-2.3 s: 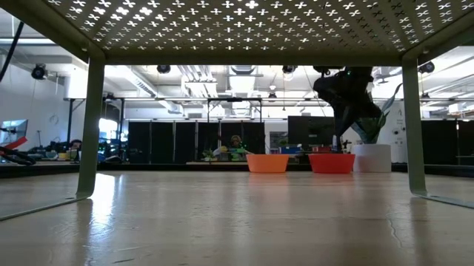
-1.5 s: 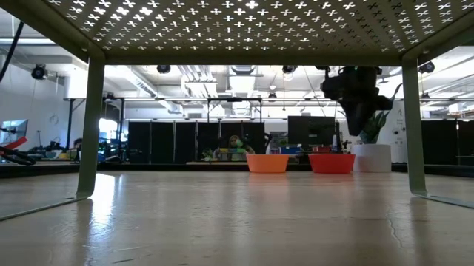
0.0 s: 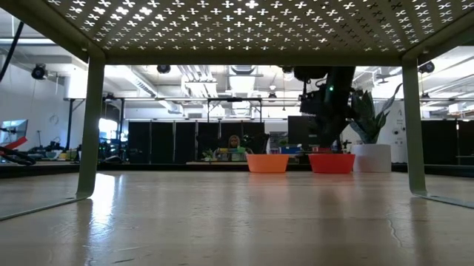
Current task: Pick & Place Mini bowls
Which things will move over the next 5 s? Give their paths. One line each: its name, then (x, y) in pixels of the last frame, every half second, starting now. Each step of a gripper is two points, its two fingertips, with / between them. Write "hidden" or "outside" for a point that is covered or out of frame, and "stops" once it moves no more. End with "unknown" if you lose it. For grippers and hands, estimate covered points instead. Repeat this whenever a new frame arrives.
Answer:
red mini bowl: (332, 163) (335, 163) (340, 140) (339, 80) (338, 24) hidden hidden hidden hidden hidden hidden
right gripper: (324, 149)/(328, 146) (327, 161)/(331, 158) (328, 135)/(331, 132) (327, 71)/(330, 68) (324, 15)/(327, 13) outside outside outside outside outside outside

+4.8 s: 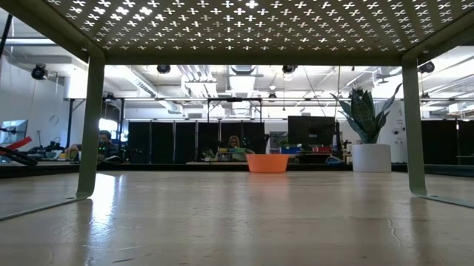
left gripper: outside outside outside outside outside outside outside outside (210, 62)/(216, 62) (213, 74)/(219, 72) (211, 71)/(217, 69)
right gripper: outside outside outside outside outside outside outside (301, 49)/(305, 48) (317, 88)/(320, 87) (319, 108)/(323, 107) (313, 129)/(317, 129)

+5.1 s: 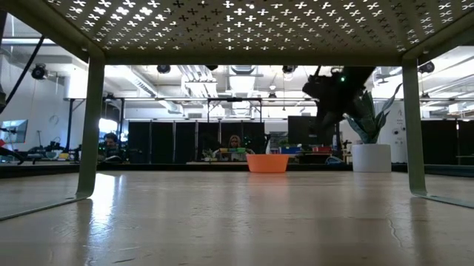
right gripper: (312, 134)/(316, 133) (312, 145)/(317, 146) (300, 155)/(305, 157) (287, 157)/(291, 159) (275, 153)/(280, 156) (273, 155)/(277, 154) (277, 152)/(281, 152) (284, 149)/(288, 151) (295, 157)/(298, 158) (291, 159)/(295, 159) (296, 146)/(301, 147)

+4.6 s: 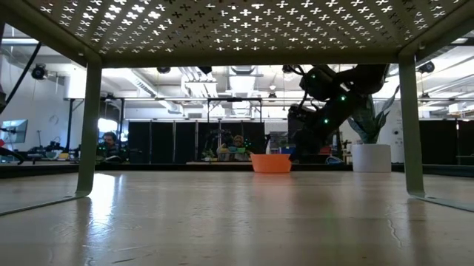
left gripper: (206, 74)/(211, 72) (213, 72)/(218, 69) (228, 93)/(234, 90) (243, 114)/(249, 111) (252, 137)/(258, 135) (255, 154)/(262, 152) (255, 156)/(263, 154) (255, 159)/(263, 156) stops
right gripper: (290, 159)/(294, 160) (298, 143)/(302, 143) outside outside outside outside outside outside outside outside outside

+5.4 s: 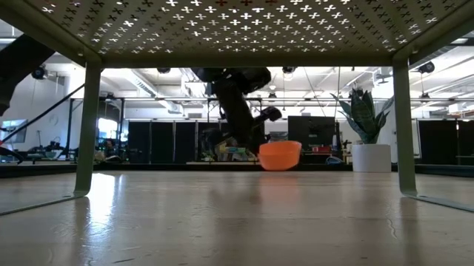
orange mini bowl: (280, 155) (269, 122) (220, 61) hidden hidden hidden hidden hidden hidden hidden hidden
left gripper: (258, 157)/(261, 154) (246, 119)/(249, 116) (199, 59)/(201, 57) outside outside outside outside outside outside outside outside

